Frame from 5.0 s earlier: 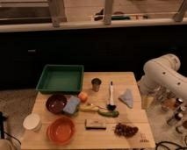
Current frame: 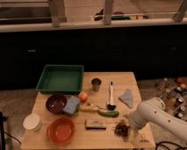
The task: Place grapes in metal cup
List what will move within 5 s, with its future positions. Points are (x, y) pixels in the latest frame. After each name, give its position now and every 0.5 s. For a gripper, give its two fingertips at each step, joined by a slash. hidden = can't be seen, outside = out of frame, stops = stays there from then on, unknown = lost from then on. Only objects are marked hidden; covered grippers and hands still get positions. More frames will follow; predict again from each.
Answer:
robot's right gripper: (129, 141)/(124, 119) (129, 141)/(125, 119) (129, 141)/(125, 119) (129, 142)/(125, 120) (129, 143)/(125, 120) (130, 143)/(125, 121) (130, 144)/(126, 121) (131, 144)/(126, 122) (131, 145)/(127, 122) stops

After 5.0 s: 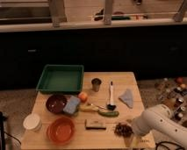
bunch of dark grapes: (126, 130) (124, 126) (122, 123) (120, 119) (119, 115) (117, 111) (115, 107) (113, 104) (112, 100) (110, 96) (108, 92)
robot's right gripper: (132, 146)/(128, 123) (129, 140)/(127, 128) (129, 134)/(129, 132) (134, 129)/(133, 128) (136, 122)/(136, 120) (133, 114)/(133, 113) (127, 108)/(126, 105) (121, 107)/(119, 94) (115, 99)/(114, 94) (111, 95)/(110, 93) (109, 92)/(108, 90)

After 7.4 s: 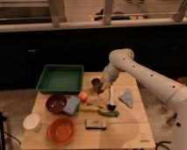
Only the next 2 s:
bunch of dark grapes: (102, 88) (102, 86) (102, 83) (100, 81) (98, 80)
robot's right gripper: (102, 89)/(102, 87) (104, 86)/(103, 84) (106, 82)/(105, 81) (104, 80)/(103, 78) (101, 80)/(100, 78)

